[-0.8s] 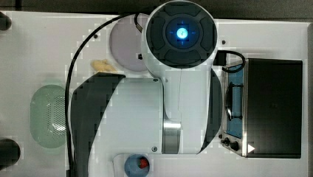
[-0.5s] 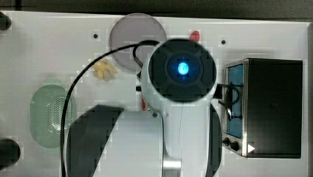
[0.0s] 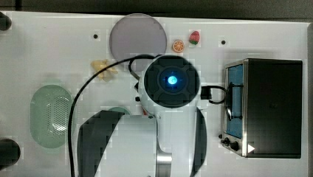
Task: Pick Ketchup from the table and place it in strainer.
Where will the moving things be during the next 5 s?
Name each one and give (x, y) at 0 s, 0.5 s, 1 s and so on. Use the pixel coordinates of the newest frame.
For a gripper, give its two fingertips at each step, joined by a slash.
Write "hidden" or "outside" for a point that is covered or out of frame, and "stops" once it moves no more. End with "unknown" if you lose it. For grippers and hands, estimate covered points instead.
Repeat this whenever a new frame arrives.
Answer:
red ketchup bottle: (148, 100) hidden hidden (149, 100) (152, 99) (153, 100) (151, 98) (126, 99) (87, 111) (62, 117) (61, 119)
gripper: (171, 115)/(147, 96) (167, 111)/(142, 105) (162, 107)/(139, 109) (160, 108)/(139, 111) (160, 107)/(142, 109) (159, 106)/(144, 107) (162, 111)/(145, 113) (139, 104)/(119, 108) (87, 118)/(68, 121) (62, 127)/(44, 128) (64, 128)/(44, 125)

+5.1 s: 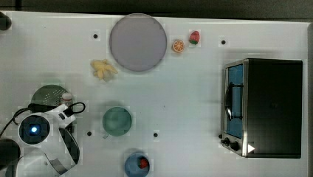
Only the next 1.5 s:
gripper: (66, 128)/(43, 126) (63, 115)/(38, 111) (98, 89)/(72, 77) (209, 92)/(188, 65)

